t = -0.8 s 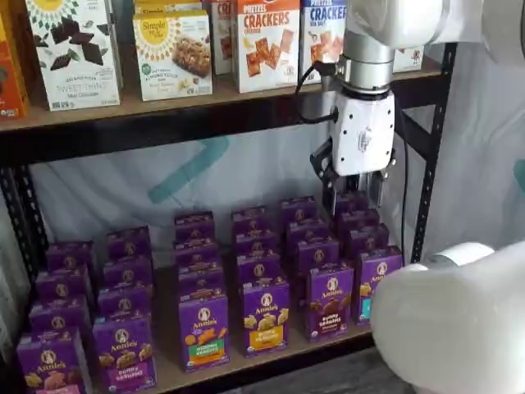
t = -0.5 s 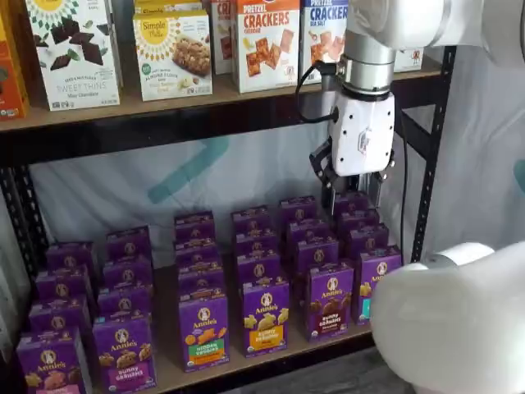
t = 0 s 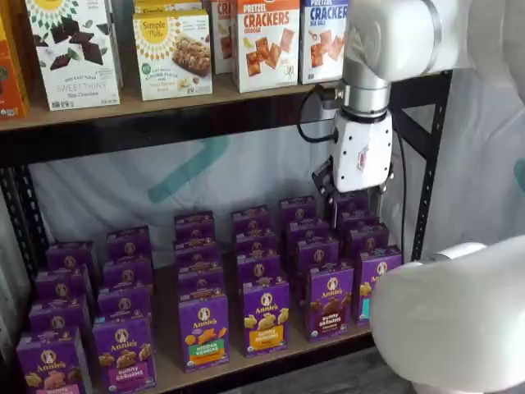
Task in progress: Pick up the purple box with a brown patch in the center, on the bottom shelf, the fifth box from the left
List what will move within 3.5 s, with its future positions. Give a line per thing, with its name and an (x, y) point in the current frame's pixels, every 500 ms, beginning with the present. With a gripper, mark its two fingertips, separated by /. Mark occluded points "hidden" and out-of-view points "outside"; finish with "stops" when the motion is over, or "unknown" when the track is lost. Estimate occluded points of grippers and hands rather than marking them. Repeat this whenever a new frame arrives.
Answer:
white two-finger robot gripper: (335, 228)/(378, 220) (332, 246)/(373, 237) (328, 264)/(367, 255) (322, 279)/(360, 271) (318, 288)/(355, 280) (315, 294)/(351, 285) (314, 292)/(348, 284) (315, 289)/(348, 281)

